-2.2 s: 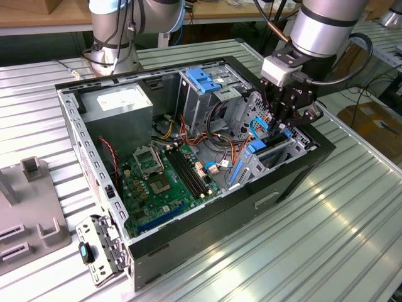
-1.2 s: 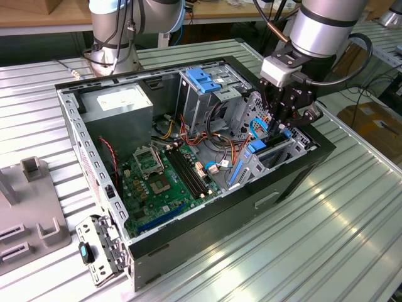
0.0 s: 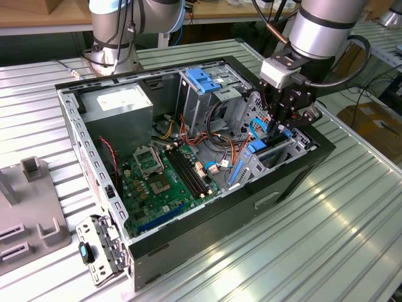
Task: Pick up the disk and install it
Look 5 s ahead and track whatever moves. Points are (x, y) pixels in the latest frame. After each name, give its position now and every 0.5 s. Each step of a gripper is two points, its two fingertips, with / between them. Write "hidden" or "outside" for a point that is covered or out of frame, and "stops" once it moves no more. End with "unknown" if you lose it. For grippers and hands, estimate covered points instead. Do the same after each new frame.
gripper: (273, 131)/(275, 132) (273, 131)/(275, 132) (273, 131)/(275, 133) (273, 131)/(275, 133) (272, 132)/(274, 134) (272, 133)/(274, 134) (272, 133)/(274, 134) (269, 130)/(276, 137) (272, 126)/(279, 132) (276, 119)/(283, 126) (278, 115)/(286, 121)

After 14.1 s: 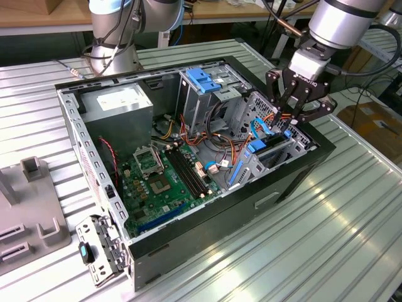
gripper: (276, 122)/(285, 128) (277, 122)/(285, 127) (278, 120)/(287, 125) (280, 118)/(289, 123) (282, 118)/(291, 122) (285, 116)/(294, 121) (287, 115)/(296, 119) (290, 113)/(299, 118) (294, 112)/(303, 117) stops

